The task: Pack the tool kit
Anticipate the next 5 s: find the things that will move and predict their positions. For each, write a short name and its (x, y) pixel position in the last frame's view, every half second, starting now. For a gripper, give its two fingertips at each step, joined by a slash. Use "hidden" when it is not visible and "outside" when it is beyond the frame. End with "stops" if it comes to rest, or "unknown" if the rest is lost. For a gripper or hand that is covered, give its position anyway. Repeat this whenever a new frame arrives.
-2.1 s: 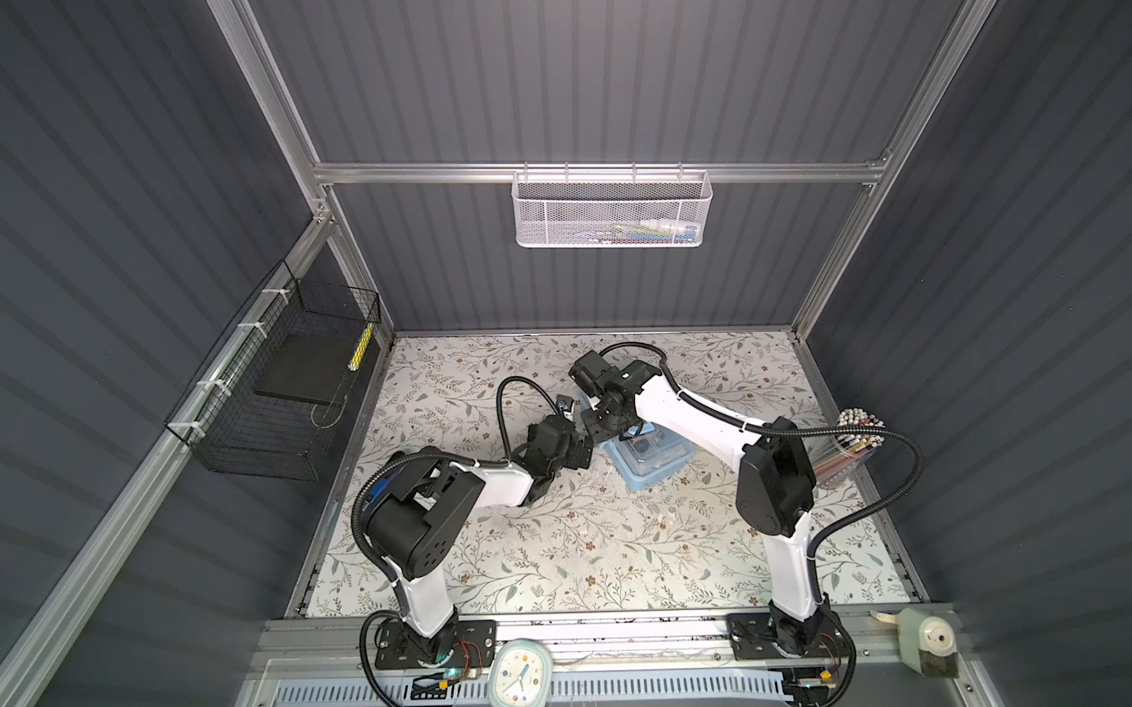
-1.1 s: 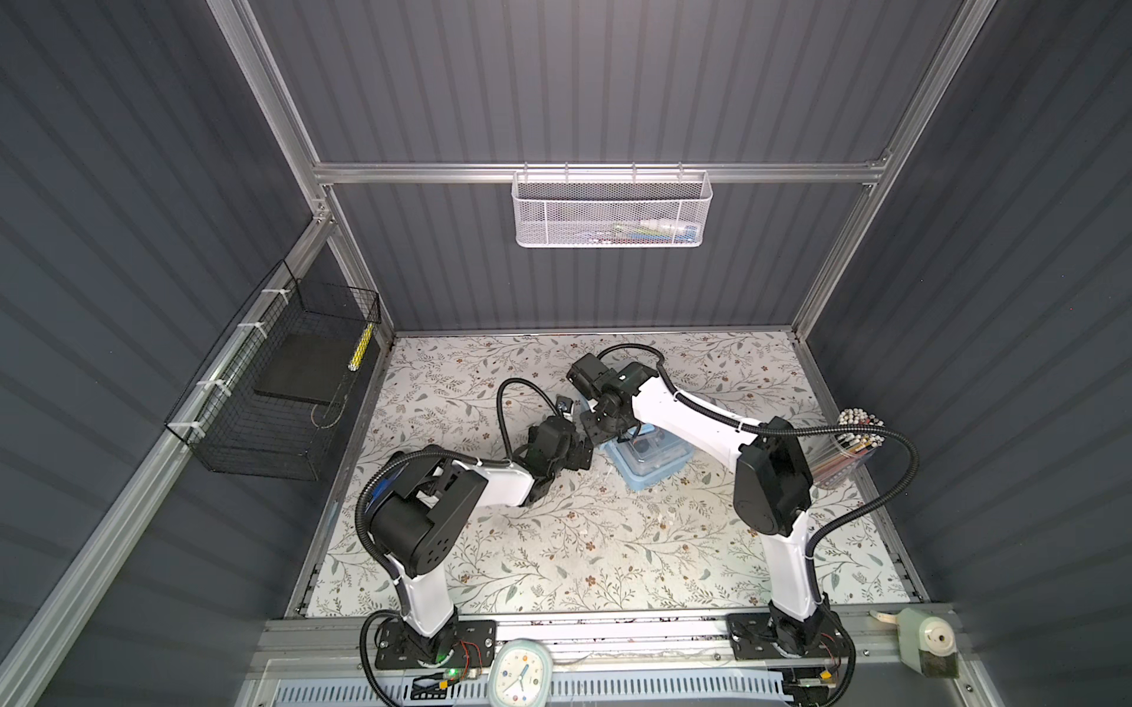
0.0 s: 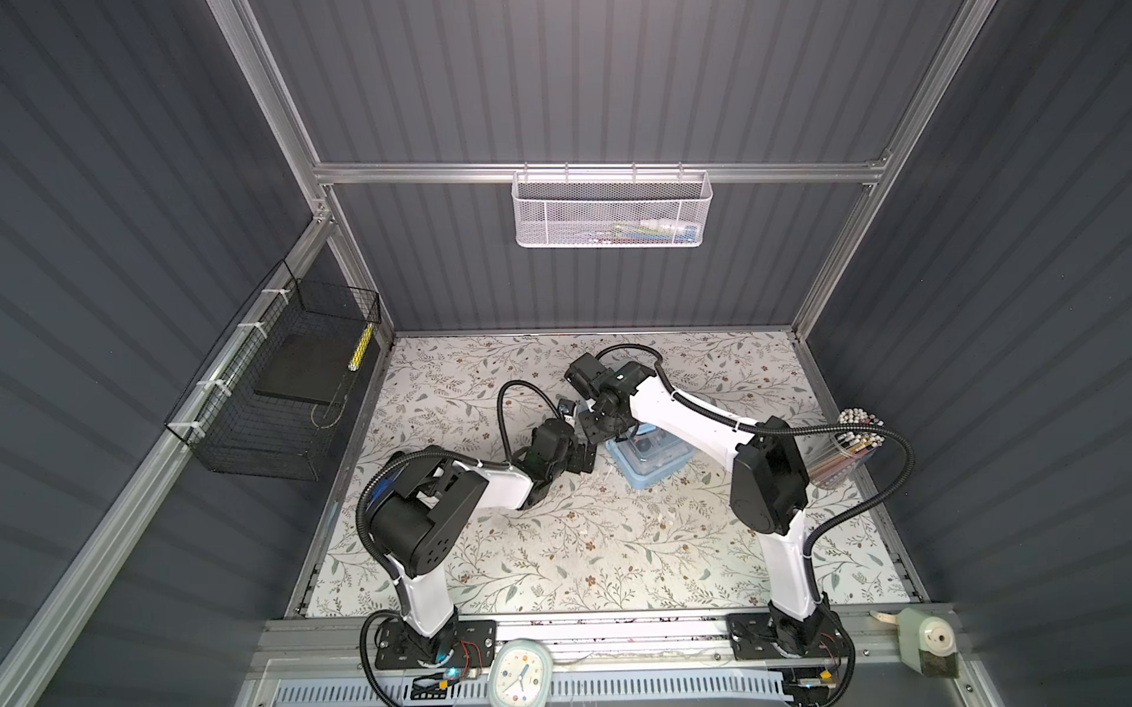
robot's left gripper: (556, 434)/(595, 444) (560, 433)/(598, 446) (573, 439)/(605, 461) (577, 433)/(604, 454) (582, 435)/(606, 455) (586, 437)/(606, 455) stops
robot's right gripper: (598, 433)/(608, 429) (595, 410)/(617, 402) (613, 416)/(636, 409) (610, 414)/(636, 406) (619, 408)/(643, 403) (619, 409)/(638, 405) stops

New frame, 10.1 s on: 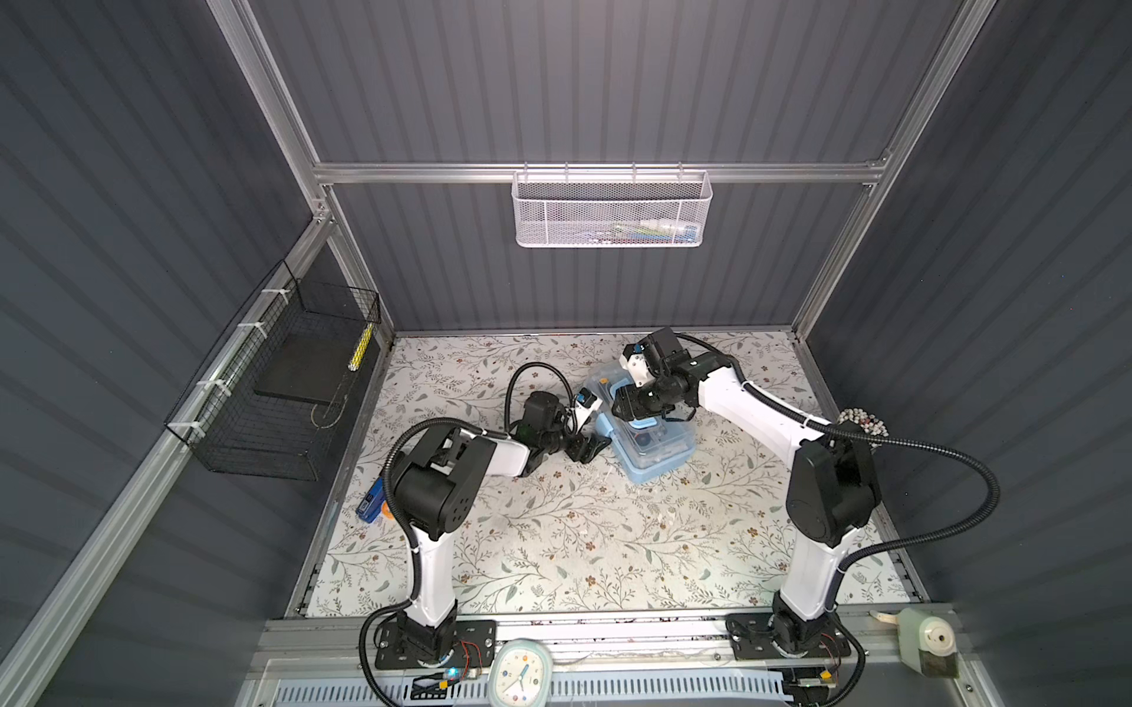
robot's left gripper: (590, 420)/(609, 440) (588, 418)/(609, 438) (587, 421)/(608, 442) (583, 425)/(603, 443) (581, 428)/(593, 438) (582, 419)/(588, 423) (587, 423)/(594, 427) stops

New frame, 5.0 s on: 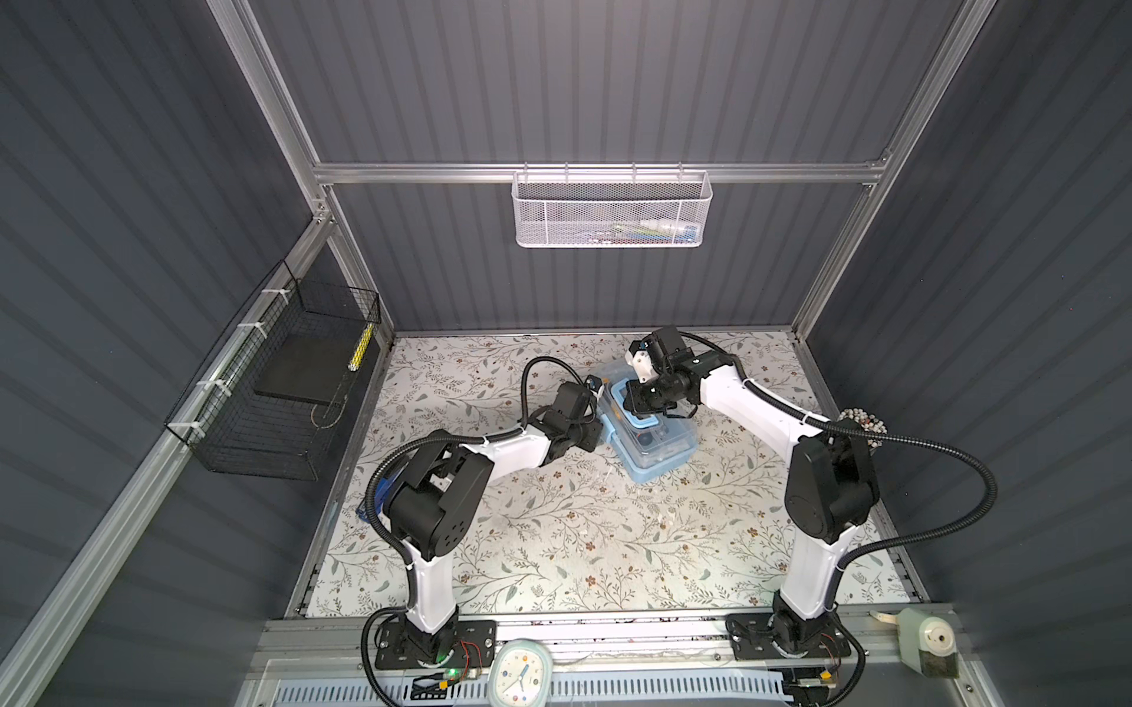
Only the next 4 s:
robot's left gripper: (589, 423)/(597, 427) (591, 422)/(599, 425) (592, 426)/(599, 428) (597, 432)/(604, 434) (576, 427)/(608, 437) (522, 394)/(566, 398) (459, 420)/(503, 420) (434, 441)/(476, 438) (435, 433)/(477, 429)
robot's right gripper: (624, 408)/(630, 407) (624, 407)/(629, 407) (625, 406)/(628, 406) (625, 406)/(628, 406) (622, 409)/(638, 408) (653, 379)/(697, 370) (733, 446)/(782, 447) (746, 425)/(792, 432) (747, 415)/(792, 425)

